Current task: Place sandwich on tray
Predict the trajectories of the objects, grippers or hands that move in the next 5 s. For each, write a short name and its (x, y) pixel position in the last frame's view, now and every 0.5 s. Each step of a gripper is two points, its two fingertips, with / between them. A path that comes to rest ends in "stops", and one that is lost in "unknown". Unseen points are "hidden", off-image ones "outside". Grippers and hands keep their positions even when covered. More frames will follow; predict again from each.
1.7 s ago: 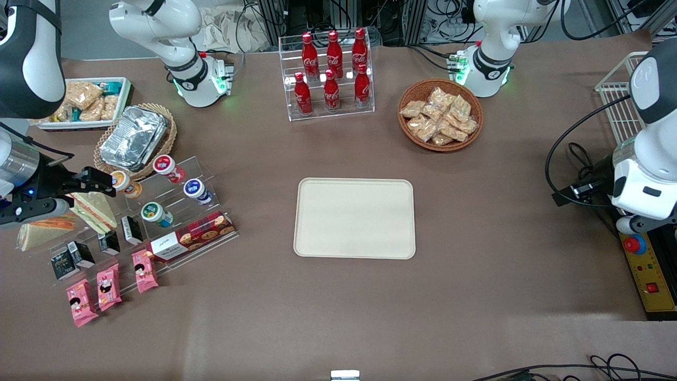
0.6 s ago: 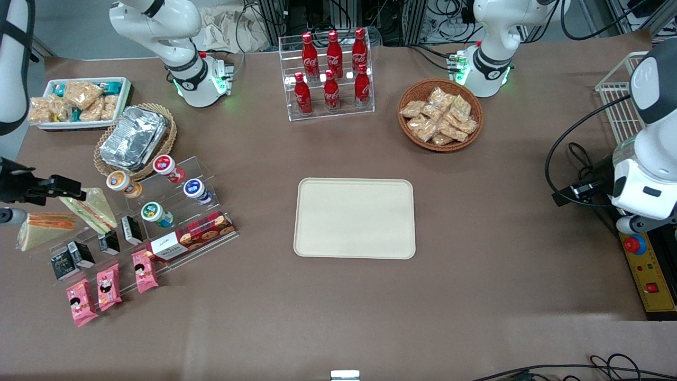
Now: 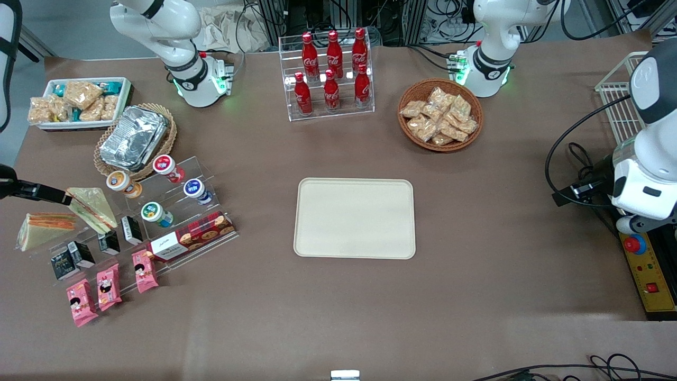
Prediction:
wrapped triangular sandwich: (45, 230) (45, 230) (45, 230) (45, 230) (45, 230) (45, 230) (45, 229) (45, 229) (45, 229) (41, 232) (33, 235)
gripper: (35, 195)/(68, 201) (14, 183)/(36, 200) (26, 189)/(43, 211) (19, 196)/(33, 219) (27, 199)/(38, 225) (29, 206)/(38, 231) (37, 209)/(46, 234) (38, 211)/(46, 235) (40, 217)/(45, 232) (37, 223)/(42, 231) (24, 226)/(27, 232)

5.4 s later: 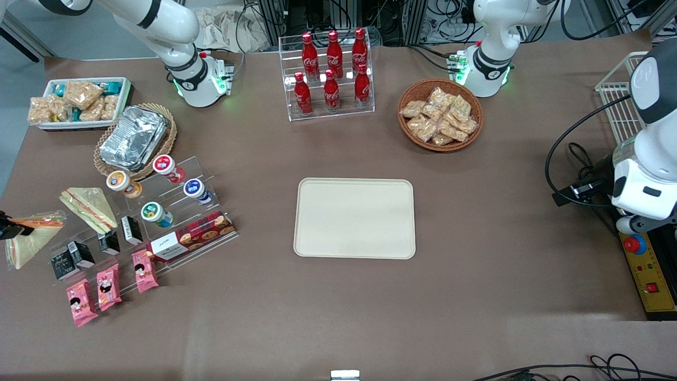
wrapped triangular sandwich: (33, 236) (79, 248) (193, 240) (286, 235) (325, 235) (342, 234) (348, 232) stops
gripper: (26, 227)/(30, 231) (62, 236)/(68, 238) (177, 225)/(185, 223) (281, 215)/(288, 210) (320, 214)/(324, 209) (329, 227)/(333, 222) (338, 226)/(341, 220) (337, 230)/(344, 216) (328, 237)/(345, 215) (291, 246)/(317, 227) (229, 262)/(262, 245)

